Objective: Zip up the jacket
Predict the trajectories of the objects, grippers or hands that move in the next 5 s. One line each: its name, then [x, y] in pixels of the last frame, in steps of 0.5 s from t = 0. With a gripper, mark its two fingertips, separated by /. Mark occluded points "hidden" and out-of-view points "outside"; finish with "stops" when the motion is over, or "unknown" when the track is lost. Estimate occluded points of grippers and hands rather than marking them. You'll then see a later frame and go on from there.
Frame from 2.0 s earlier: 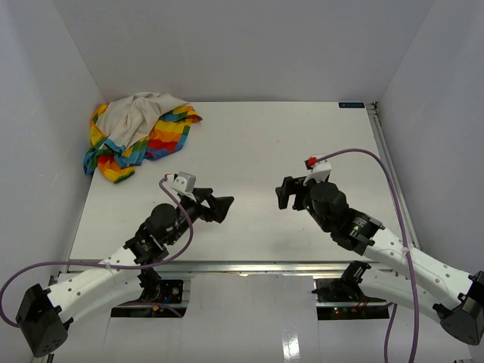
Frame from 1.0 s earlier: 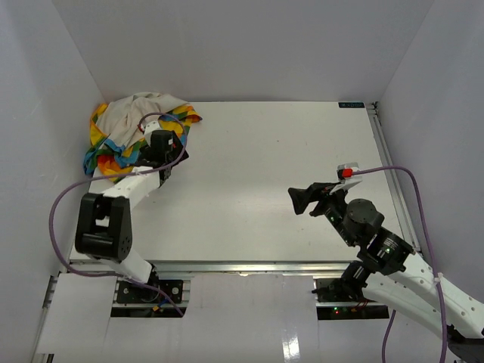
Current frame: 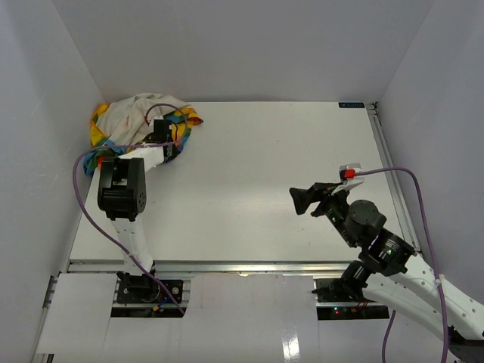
rainbow jacket with white lining: [138, 135] [190, 169] [215, 184] [218, 185] [218, 185] [226, 179] [228, 179] [225, 180] stops
robot's left gripper: [171, 155]/[171, 155] [268, 166]/[268, 166] [248, 144]/[264, 147] [187, 192]/[203, 189] [200, 200]/[200, 200] [222, 190]/[222, 190] [214, 198]/[214, 198] [197, 187]/[204, 185] [217, 193]/[228, 194] [247, 195]/[259, 199] [244, 204]/[244, 204]
robot's right gripper: [290, 189]/[312, 184] [286, 190]/[308, 185] [284, 190]/[308, 186] [255, 199]/[277, 201] [249, 181]/[259, 182] [266, 134]/[266, 134] [254, 148]/[266, 145] [246, 185]/[254, 182] [243, 186]/[255, 183] [278, 182]/[291, 183] [277, 199]/[287, 198]

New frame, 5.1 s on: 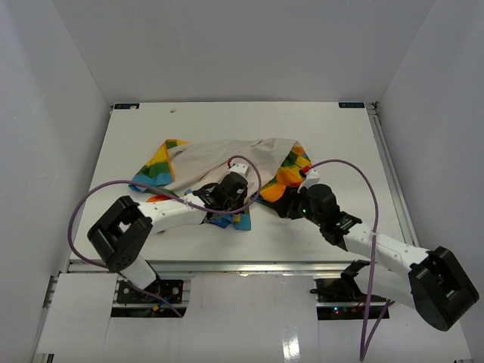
robot's left gripper: [241, 203]/[241, 203] [242, 199]/[242, 199] [238, 194]/[238, 194] [241, 191]/[241, 191] [235, 193]/[245, 193] [236, 199]/[246, 199] [256, 195]/[265, 196] [270, 208]/[278, 210] [266, 207]/[274, 209] [253, 198]/[263, 198] [239, 183]/[252, 183]
robot's right gripper: [272, 204]/[282, 203] [250, 222]/[259, 221] [243, 214]/[252, 213] [240, 212]/[245, 210] [256, 207]/[256, 207] [292, 208]/[292, 208] [289, 224]/[289, 224] [287, 227]/[287, 227] [260, 221]/[266, 219] [247, 221]/[255, 217] [236, 219]/[246, 212]

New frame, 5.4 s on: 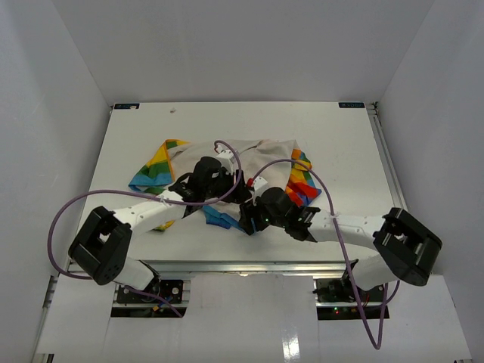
robot's left gripper: [239, 192]/[251, 195] [241, 202]/[251, 207] [248, 203]/[257, 208] [259, 210]/[260, 210] [272, 207]/[272, 207] [275, 205]/[275, 205] [277, 205]/[277, 205] [278, 204]/[278, 204] [263, 188]/[266, 189] [248, 204]/[250, 205] [246, 205]/[250, 206]
robot's right gripper: [238, 224]/[250, 215] [253, 221]/[265, 213] [260, 224]/[273, 218] [263, 226]/[275, 221] [265, 222]/[277, 218] [269, 218]/[279, 215] [267, 216]/[273, 213] [268, 213]/[268, 213] [268, 214]/[268, 214] [268, 219]/[268, 219] [269, 214]/[269, 214]

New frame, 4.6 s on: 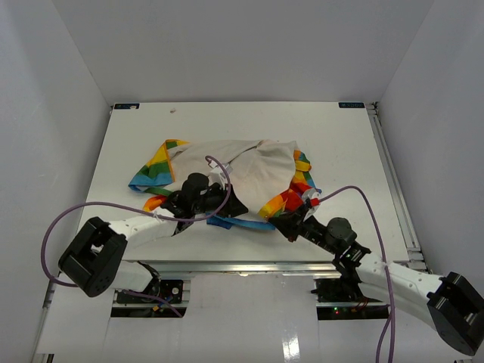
rainbow jacket with white lining: [228, 182] [228, 182] [228, 181] [228, 182] [228, 182] [228, 182] [228, 182] [229, 182] [235, 186] [241, 189] [243, 190]
robot's left gripper: [246, 208]/[248, 209] [242, 198]/[247, 198] [149, 175]/[155, 169] [152, 169]/[160, 164] [157, 185]/[167, 181] [164, 185]/[173, 181] [168, 181]/[168, 181] [170, 163]/[170, 163] [204, 193]/[204, 193] [220, 190]/[220, 190] [226, 186]/[226, 186]

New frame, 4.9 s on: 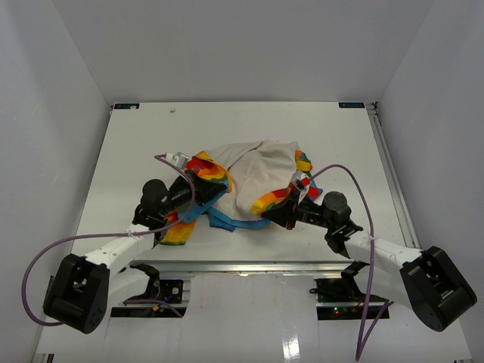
robot's left gripper: [226, 186]/[226, 186] [233, 193]/[233, 193] [236, 198]/[236, 198] [238, 201]/[238, 201] [238, 204]/[238, 204] [237, 207]/[237, 207] stops
robot's right gripper: [261, 213]/[261, 213] [253, 211]/[253, 211] [249, 213]/[249, 213] [247, 213]/[247, 213] [246, 215]/[246, 215] stops

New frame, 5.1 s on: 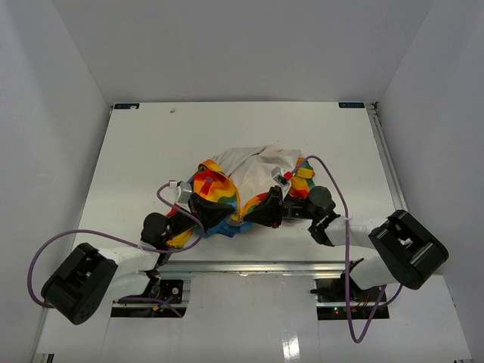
robot's left gripper: [234, 208]/[234, 208] [234, 208]/[234, 208] [234, 208]/[234, 208] [233, 211]/[233, 211] [225, 198]/[225, 198] [221, 220]/[222, 220] [222, 221]/[229, 222] [216, 218]/[225, 220] [217, 207]/[225, 209] [221, 219]/[231, 222] [222, 222]/[233, 224]
robot's right gripper: [243, 217]/[243, 217] [242, 217]/[242, 217] [242, 217]/[242, 217] [242, 218]/[242, 218] [250, 228]/[250, 228] [263, 231]/[263, 231] [268, 224]/[268, 224] stops

